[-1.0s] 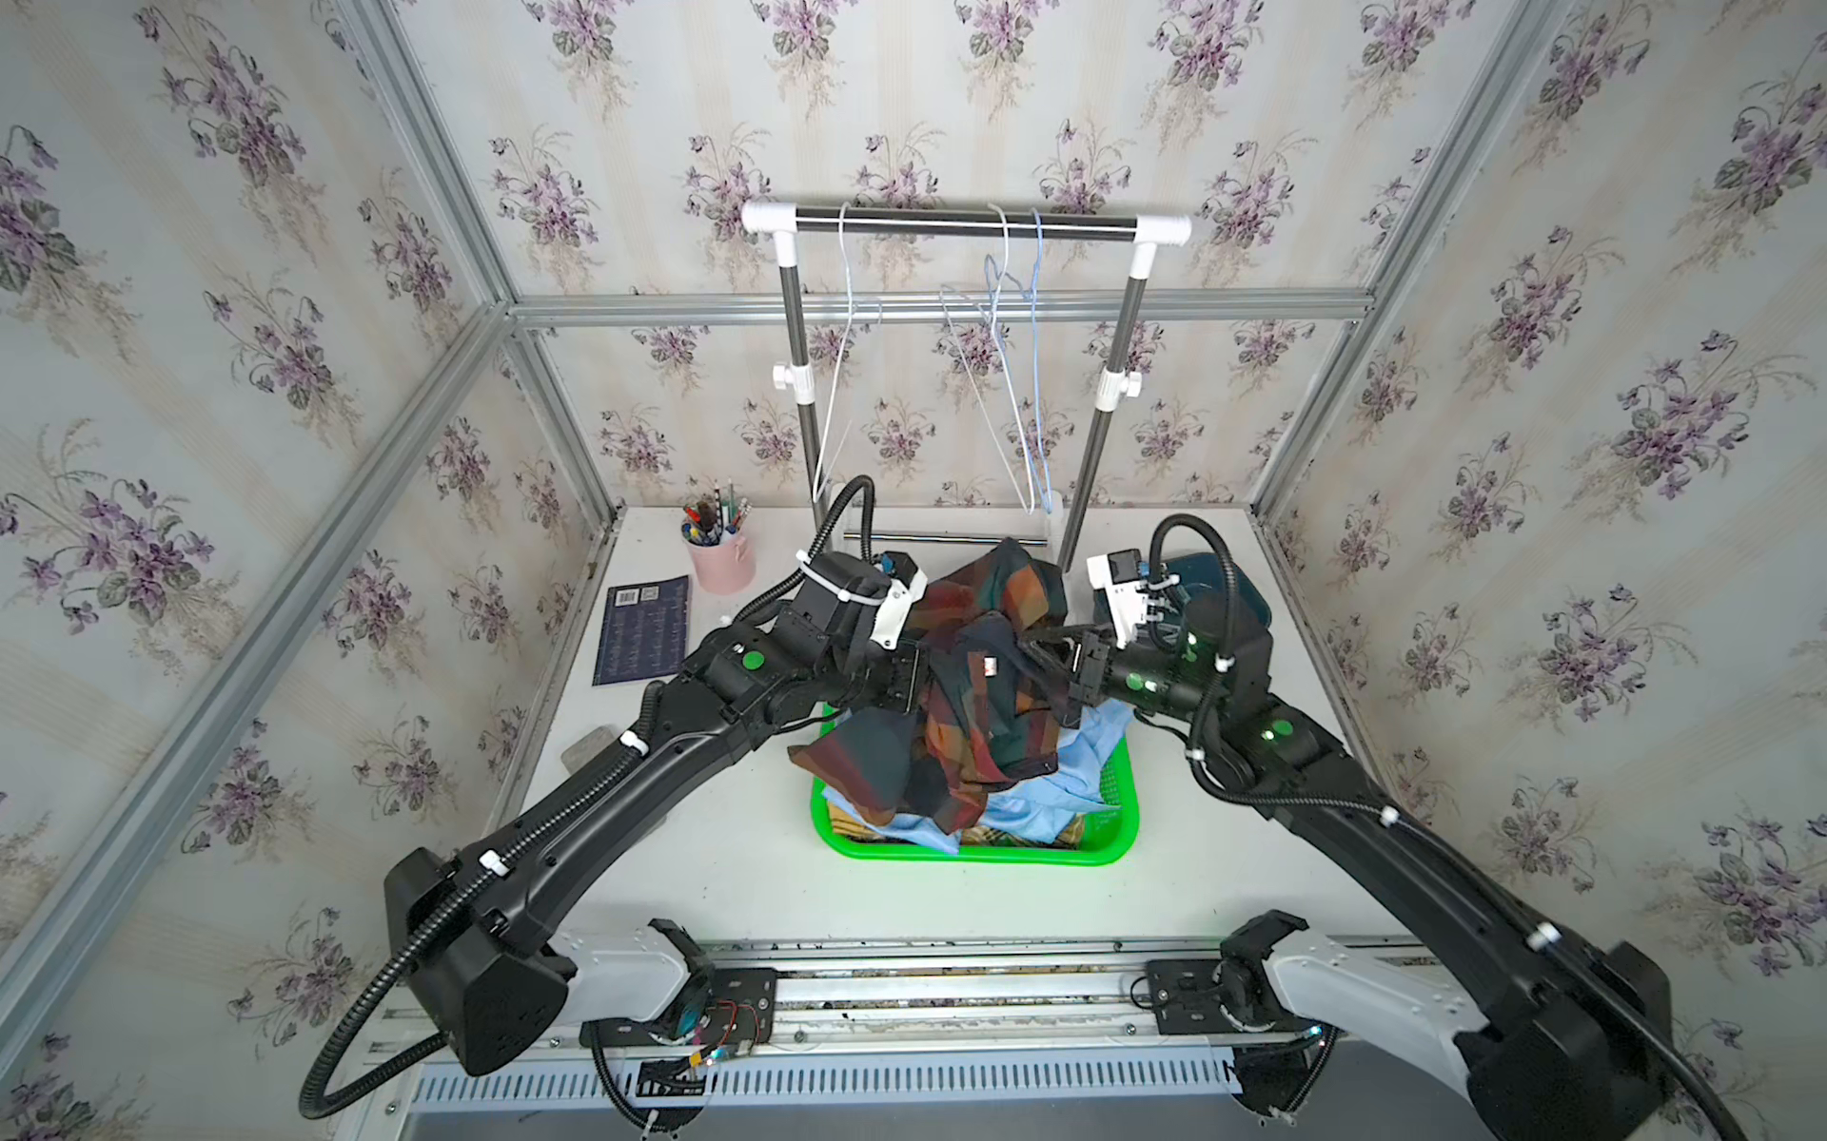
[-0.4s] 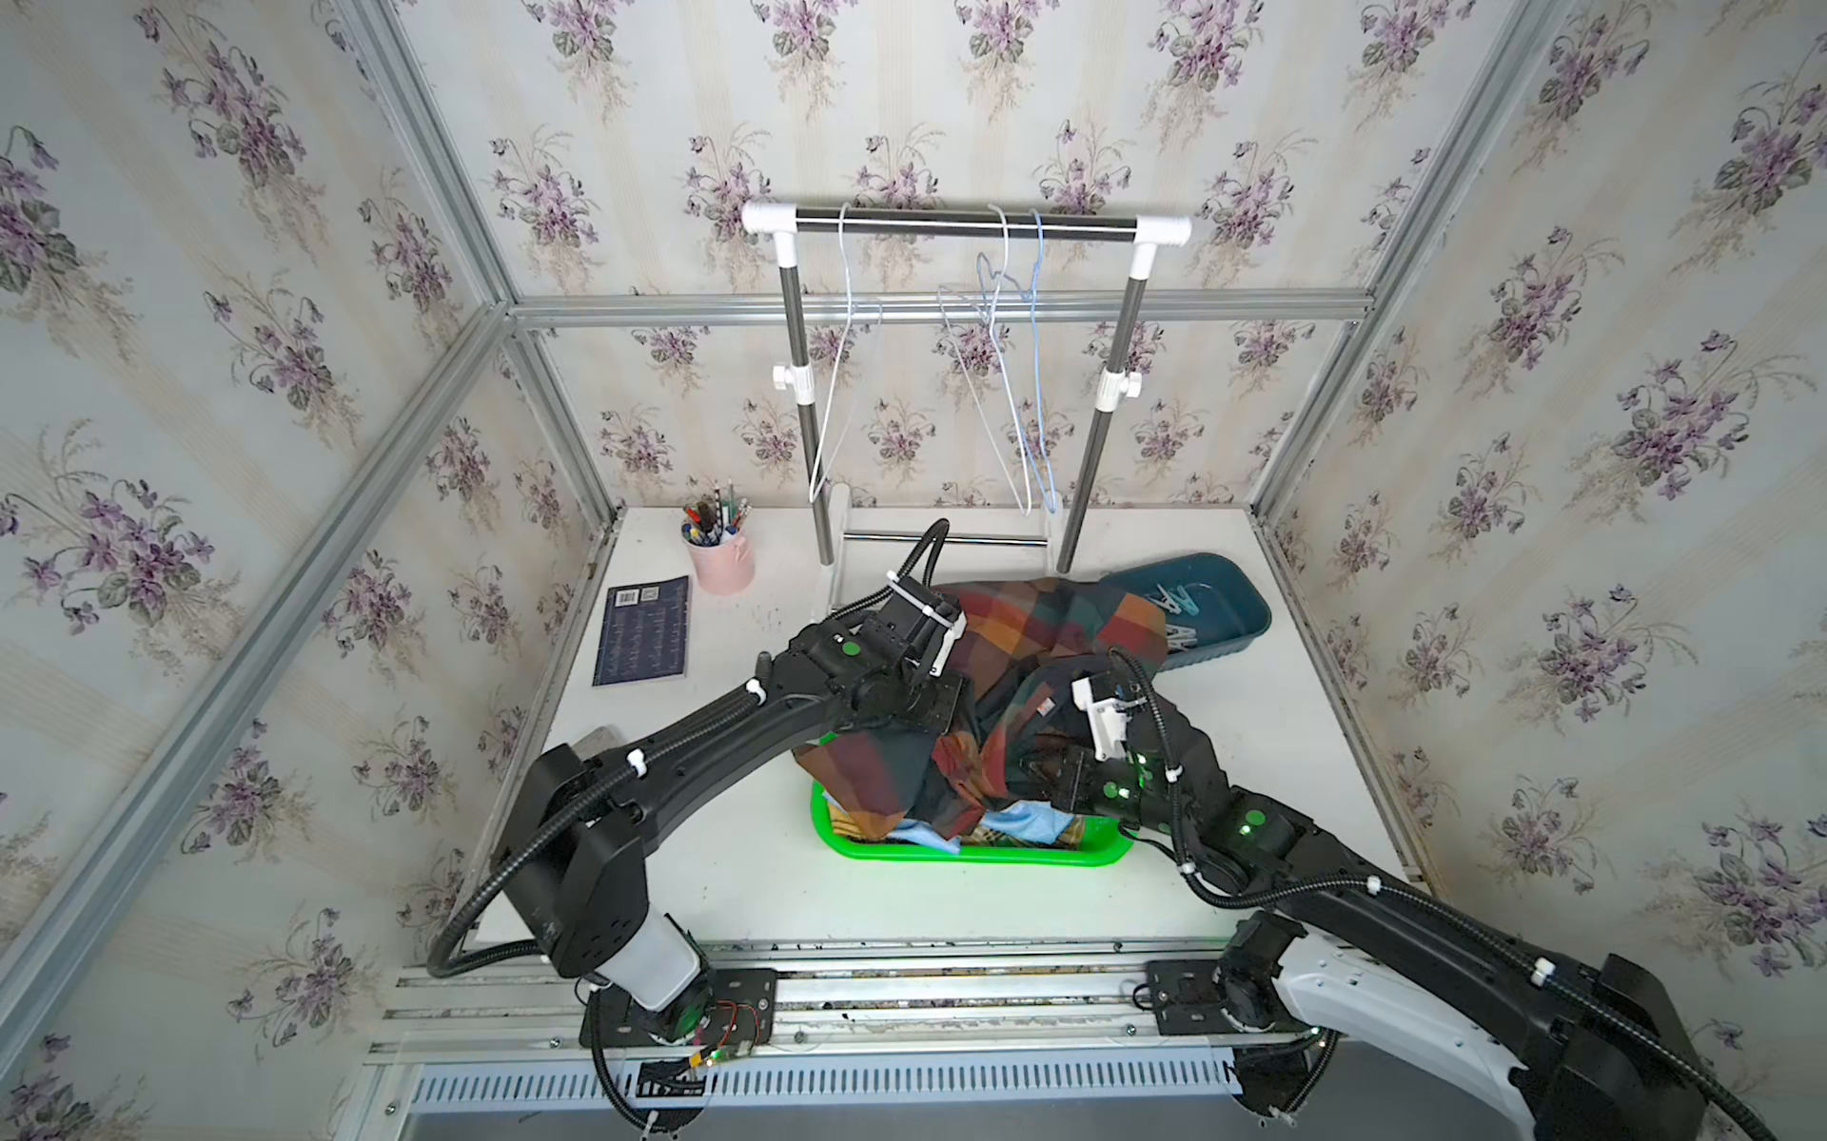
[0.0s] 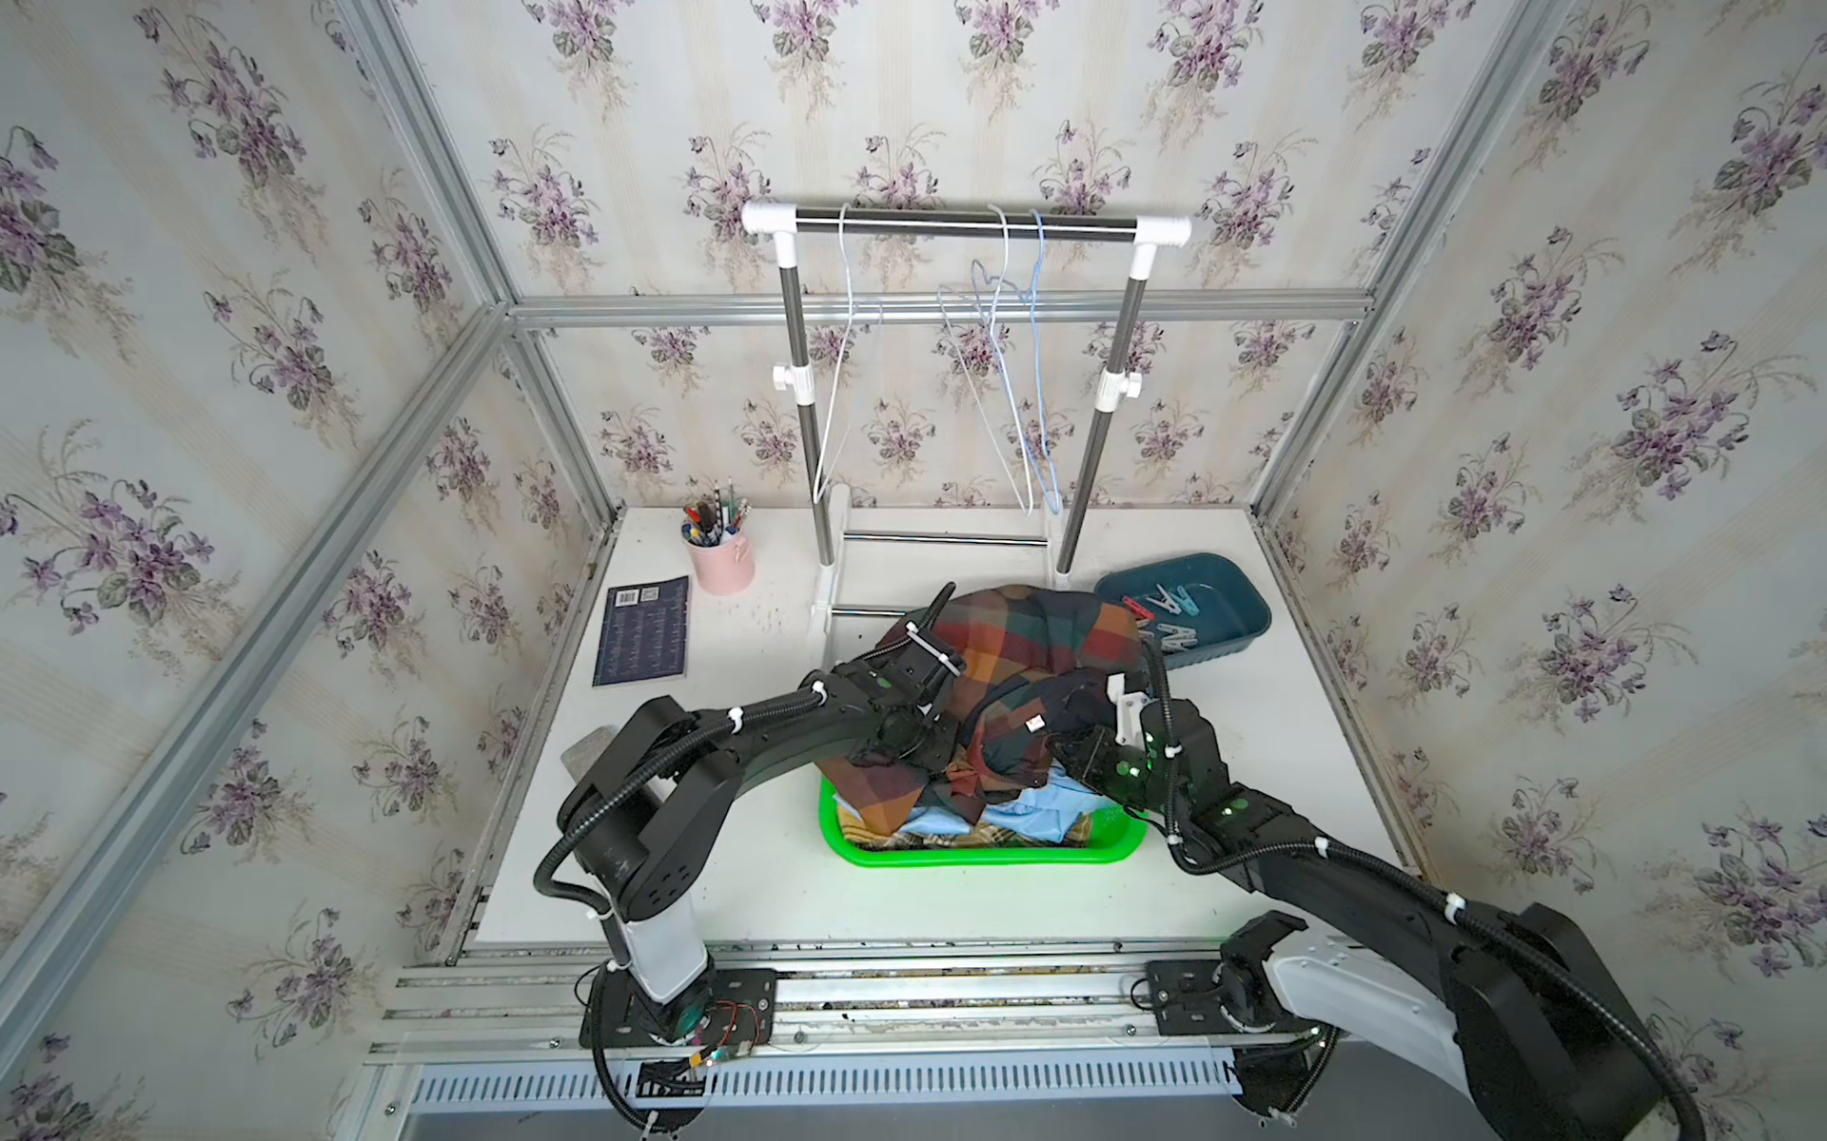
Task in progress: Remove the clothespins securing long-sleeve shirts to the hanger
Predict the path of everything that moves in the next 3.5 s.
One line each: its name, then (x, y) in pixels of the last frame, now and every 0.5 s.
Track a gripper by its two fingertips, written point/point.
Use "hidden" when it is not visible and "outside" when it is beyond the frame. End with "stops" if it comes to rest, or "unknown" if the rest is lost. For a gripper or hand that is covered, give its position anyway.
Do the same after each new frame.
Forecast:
robot's left gripper: (932, 759)/(934, 759) (936, 749)/(937, 749) (934, 747)/(935, 747) (897, 735)/(952, 741) (816, 677)/(892, 687) (653, 678)/(735, 665) (680, 692)/(750, 687) (694, 667)/(763, 662)
robot's right gripper: (1053, 742)/(1054, 743) (1055, 648)/(1065, 654) (991, 716)/(1002, 719) (980, 711)/(999, 717) (1052, 649)/(1105, 655) (1194, 693)/(1266, 717) (1182, 665)/(1254, 683) (1170, 646)/(1241, 659)

